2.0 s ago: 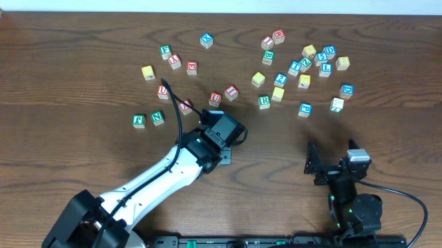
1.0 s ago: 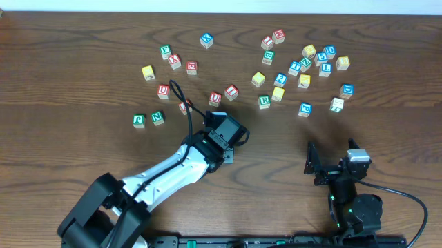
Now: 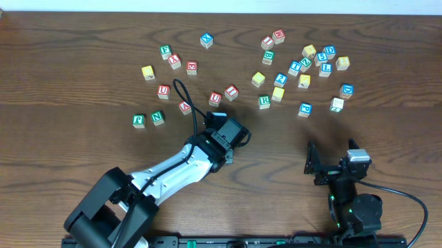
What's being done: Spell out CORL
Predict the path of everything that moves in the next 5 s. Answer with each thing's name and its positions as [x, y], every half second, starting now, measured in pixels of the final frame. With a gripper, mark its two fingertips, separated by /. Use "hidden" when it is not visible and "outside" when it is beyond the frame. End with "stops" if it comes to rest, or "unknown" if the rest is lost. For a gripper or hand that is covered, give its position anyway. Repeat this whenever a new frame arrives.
robot's left gripper: [216, 145]/[224, 146] [216, 144]/[224, 145] [217, 144]/[225, 145] [213, 144]/[228, 146] [213, 144]/[228, 146] [214, 139]/[230, 141] [205, 131]/[229, 137] [134, 113]/[166, 112] [116, 104]/[146, 101] [129, 94]/[158, 94] [126, 93]/[161, 93]
robot's right gripper: [312, 142]/[348, 140] [312, 142]/[348, 140] [312, 142]/[348, 140] [312, 142]/[348, 140] [312, 142]/[348, 140] [312, 142]/[348, 140] [312, 142]/[348, 140] [315, 141]/[352, 139] [315, 141]/[353, 139] [305, 145]/[341, 138] [318, 114]/[363, 97]

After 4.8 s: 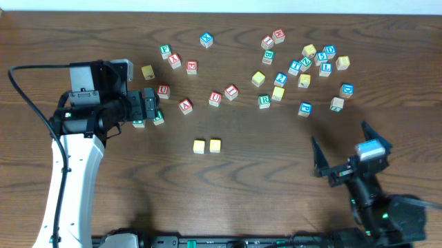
robot's right gripper: [314, 137]/[357, 123] [297, 76]/[336, 61] [268, 83]/[297, 80] [240, 96]/[272, 87] [246, 101]/[276, 97] [246, 95]/[277, 94] [247, 95]/[276, 94] [248, 101]/[276, 100] [249, 105]/[276, 104] stops

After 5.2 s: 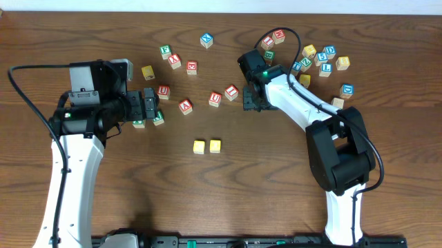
robot's right gripper: [252, 103]/[269, 103] [258, 102]/[263, 102] [258, 105]/[264, 105] [256, 97]/[262, 97] [231, 120]/[238, 119] [233, 141]/[239, 140] [235, 151]/[241, 150] [232, 150]/[238, 149] [229, 149]/[235, 149] stops

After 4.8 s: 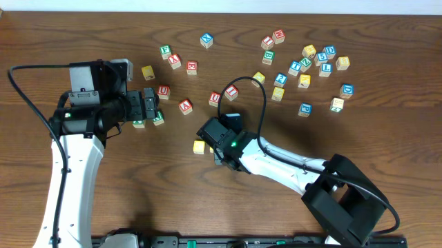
robot's right gripper: [229, 149]/[235, 148] [227, 150]/[237, 149] [229, 151]/[239, 150] [232, 127]/[253, 126] [314, 70]/[341, 78] [321, 81]/[344, 89] [326, 66]/[349, 74] [316, 67]/[338, 73] [319, 63]/[339, 69] [320, 61]/[339, 67] [319, 67]/[336, 72]

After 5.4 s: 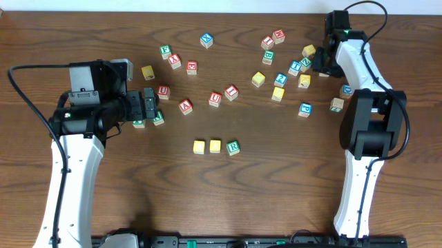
robot's right gripper: [323, 68]/[334, 71] [325, 69]/[332, 71] [326, 72]/[332, 74] [334, 61]/[341, 62] [320, 66]/[328, 68] [288, 131]/[295, 132] [254, 146]/[260, 146] [246, 144]/[252, 144] [247, 145]/[253, 145] [247, 146]/[253, 145] [244, 143]/[250, 143]

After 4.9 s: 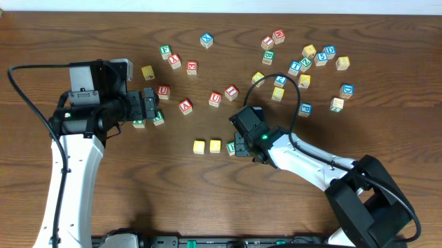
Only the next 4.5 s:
robot's right gripper: [244, 143]/[250, 143] [245, 143]/[251, 143] [245, 145]/[251, 145] [246, 147]/[252, 146] [243, 150]/[255, 149] [243, 150]/[255, 149] [242, 142]/[254, 141] [250, 133]/[258, 133] [266, 138]/[266, 138] [267, 143]/[267, 143]

